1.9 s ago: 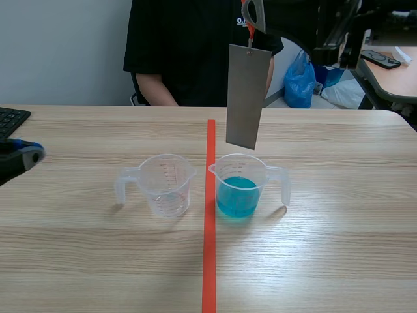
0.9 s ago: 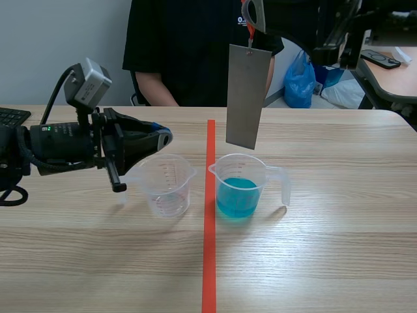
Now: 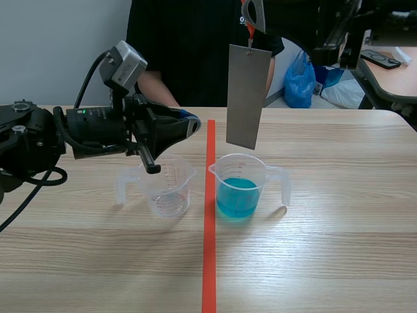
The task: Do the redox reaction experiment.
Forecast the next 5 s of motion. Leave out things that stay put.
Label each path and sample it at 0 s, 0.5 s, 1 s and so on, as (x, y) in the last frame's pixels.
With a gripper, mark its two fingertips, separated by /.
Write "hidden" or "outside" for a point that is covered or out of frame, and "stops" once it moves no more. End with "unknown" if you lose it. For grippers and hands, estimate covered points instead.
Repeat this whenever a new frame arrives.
metal plate with red clip: (247, 88) (247, 88) (247, 88) (247, 88) (247, 88) (247, 88) (247, 88) (239, 87) (232, 87) (173, 96) (142, 105)
robot's left gripper: (195, 121)/(195, 121) (202, 123)/(202, 123) (202, 123)/(202, 123) (202, 123)/(202, 123) (202, 123)/(202, 123) (138, 135)/(138, 135) outside outside outside outside outside
robot's right gripper: (251, 10)/(252, 9) (251, 10)/(252, 9) (251, 10)/(252, 9) (251, 10)/(252, 9) (251, 10)/(252, 9) (251, 10)/(252, 9) (251, 10)/(252, 9) (251, 10)/(252, 9) (228, 9)/(229, 8) (158, 19)/(160, 18) (118, 33)/(119, 33)

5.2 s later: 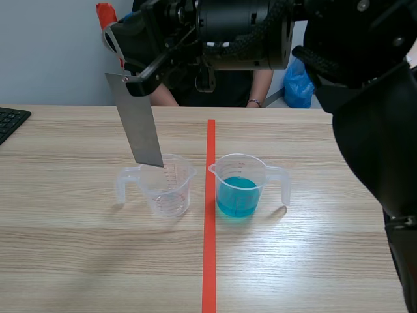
metal plate with red clip: (135, 108) (137, 104) (147, 126) (156, 148) (162, 159) (159, 166) (156, 173) (153, 179) (150, 186) stops
robot's right gripper: (111, 38)/(113, 37) (113, 35)/(115, 34) (124, 70)/(125, 69) (141, 113)/(142, 112) (150, 120)/(151, 119) (149, 132)/(161, 117) (101, 190)/(135, 135) (119, 206)/(169, 141) (256, 199)/(307, 139) (286, 219)/(341, 156) (289, 225)/(343, 158)

